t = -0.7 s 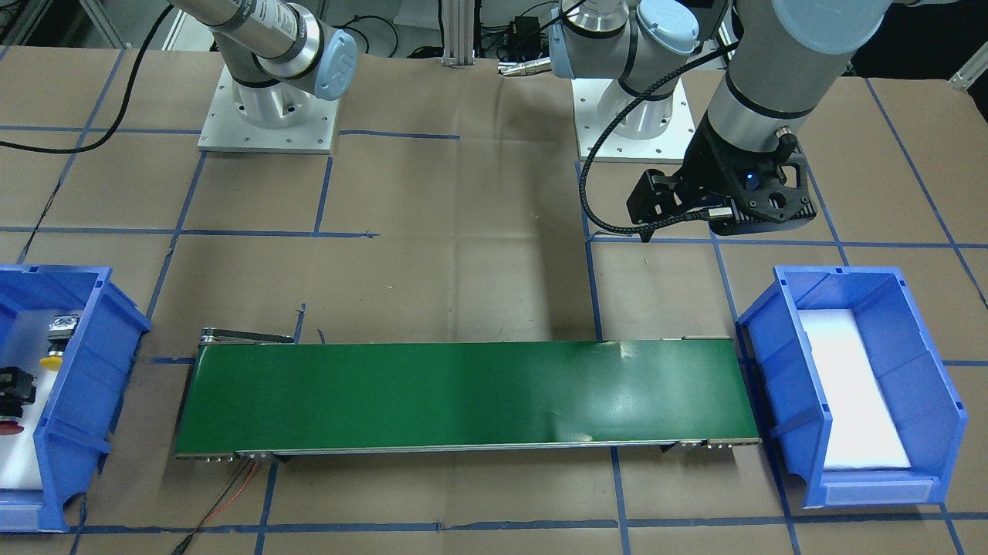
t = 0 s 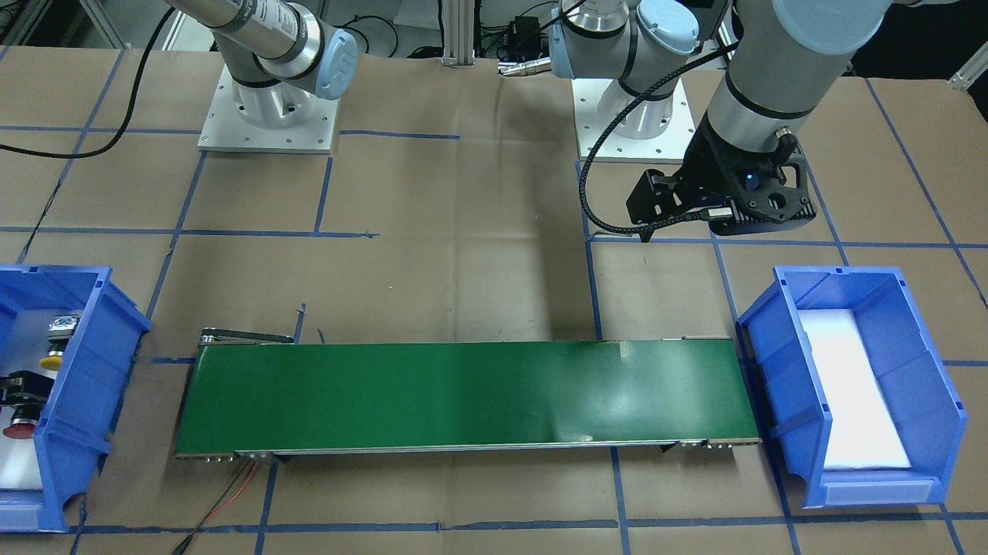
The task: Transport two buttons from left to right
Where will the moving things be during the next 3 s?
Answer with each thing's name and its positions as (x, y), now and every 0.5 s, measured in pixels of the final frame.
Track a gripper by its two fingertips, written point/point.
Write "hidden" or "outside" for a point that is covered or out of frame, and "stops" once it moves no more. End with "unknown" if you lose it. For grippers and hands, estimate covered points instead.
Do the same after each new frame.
robot's right gripper: (48, 400)/(6, 406) (49, 397)/outside outside (124, 296)/(45, 286) (278, 217)/(204, 211) (292, 214)/(220, 209) (293, 217)/(221, 212)

